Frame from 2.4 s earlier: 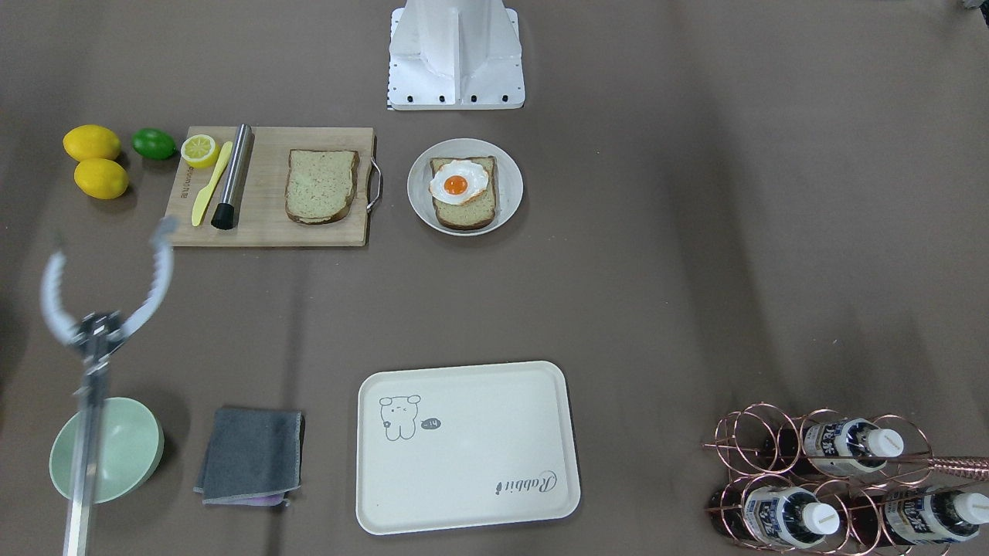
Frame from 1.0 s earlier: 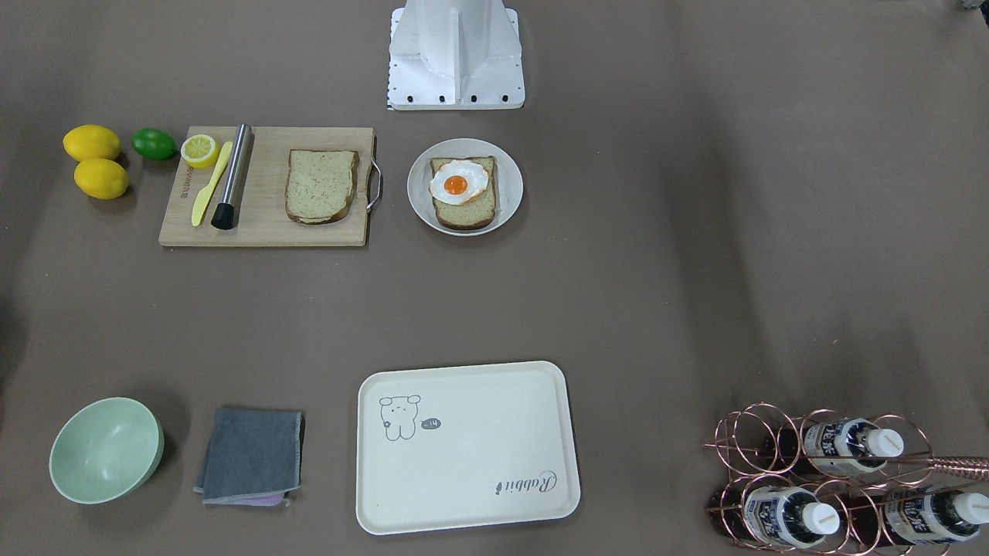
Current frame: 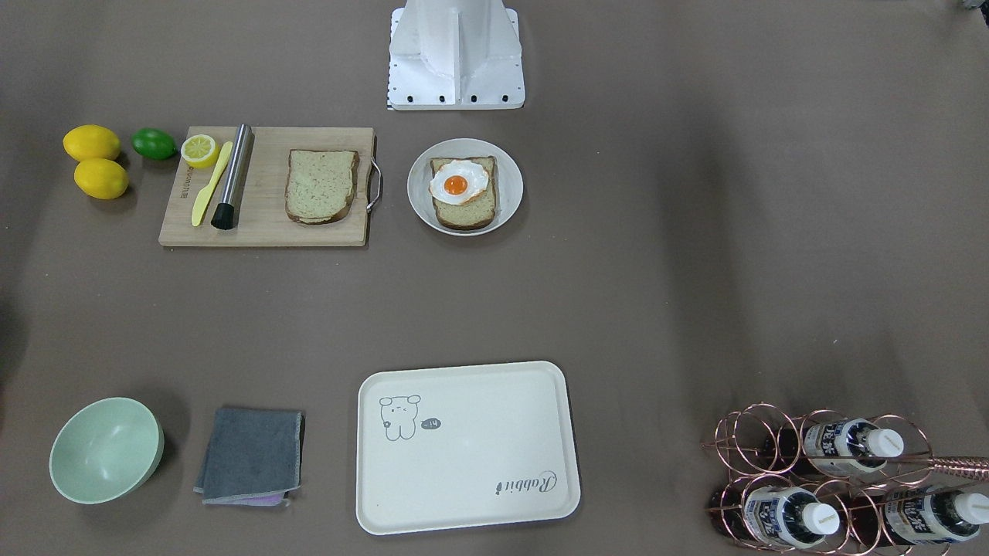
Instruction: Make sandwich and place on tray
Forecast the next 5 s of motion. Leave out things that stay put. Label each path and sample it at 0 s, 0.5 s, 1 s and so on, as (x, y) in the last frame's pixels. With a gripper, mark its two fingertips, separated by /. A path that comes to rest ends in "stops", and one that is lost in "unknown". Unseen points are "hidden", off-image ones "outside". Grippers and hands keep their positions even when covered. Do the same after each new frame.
robot's left gripper: outside outside outside (977, 270)/(911, 236) (820, 255)/(761, 230) (695, 235)/(642, 216) (640, 227)/(589, 208) (632, 229)/(581, 211) stops
robot's right gripper: outside outside outside outside (45, 241)/outside (180, 214)/(122, 226) (261, 196)/(210, 200) (309, 180)/(268, 183) (316, 170)/(277, 175) stops

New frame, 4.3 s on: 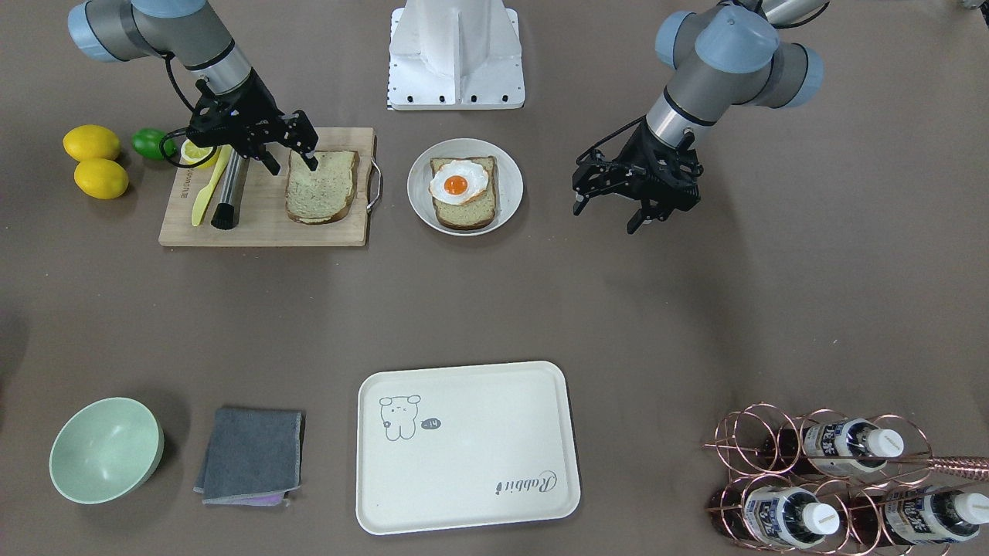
plain bread slice: (321, 185) (321, 185) (321, 185) (321, 185) (321, 185) (339, 183) (360, 180) (395, 176) (456, 174) (463, 175) (465, 176)
robot's right gripper: (315, 170)/(280, 174) (310, 169)/(276, 173) (312, 168)/(280, 172) (313, 166)/(287, 169) (314, 164)/(293, 167) (302, 164)/(299, 164) (304, 151)/(301, 152) (374, 147)/(372, 147) (436, 147)/(434, 148) stops

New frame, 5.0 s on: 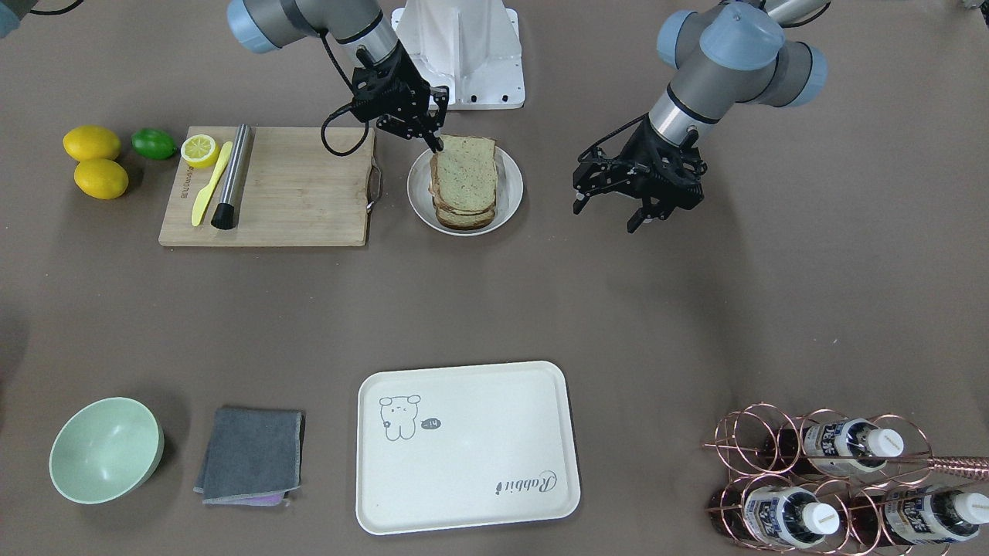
robot's left gripper: (633, 228)/(582, 210) (633, 228)/(582, 210) (628, 225)/(577, 208) (613, 218)/(562, 202) (603, 214)/(553, 198) (586, 206)/(538, 190) (570, 197)/(529, 184) (550, 184)/(519, 175) (531, 183)/(511, 177) (527, 188)/(514, 184) (524, 192)/(522, 192)
robot's right gripper: (442, 151)/(440, 152) (447, 151)/(428, 159) (405, 186)/(354, 199) (254, 252)/(189, 262) outside outside outside stops

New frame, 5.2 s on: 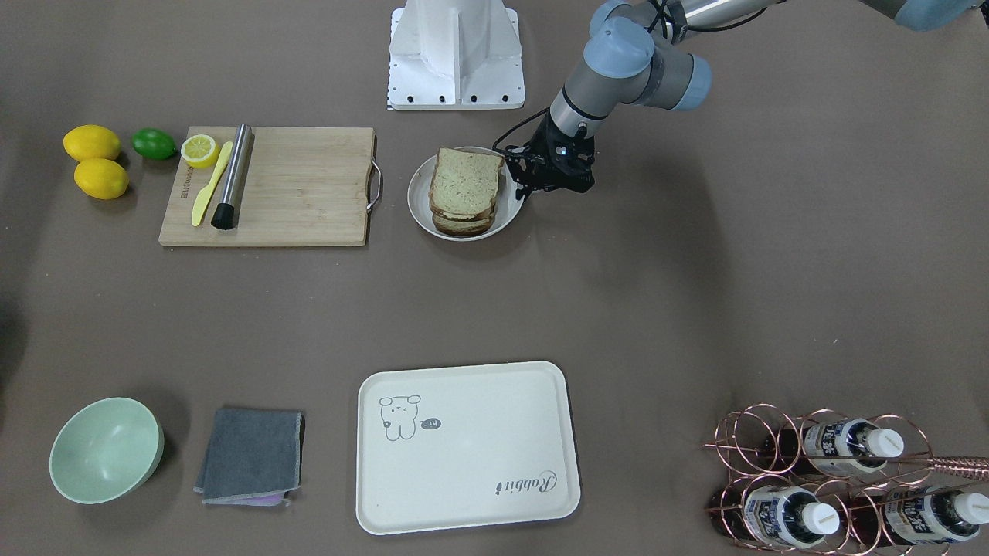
plain bread slice: (465, 184) (476, 261) (486, 339) (485, 401) (460, 434) (456, 440) stops
round white plate: (467, 193) (478, 270) (490, 347) (490, 409) (468, 443) (462, 448) stops
dark-crusted bread slice: (465, 198) (476, 275) (486, 352) (485, 414) (462, 447) (457, 452) stops
robot's left gripper: (525, 198)/(524, 197) (541, 244)/(539, 244) (570, 343)/(568, 342) (565, 415)/(563, 414) (537, 442)/(535, 442) (541, 443)/(514, 440) (588, 398)/(526, 386) (667, 296)/(608, 282) (815, 225)/(756, 210) outside/(936, 168) outside

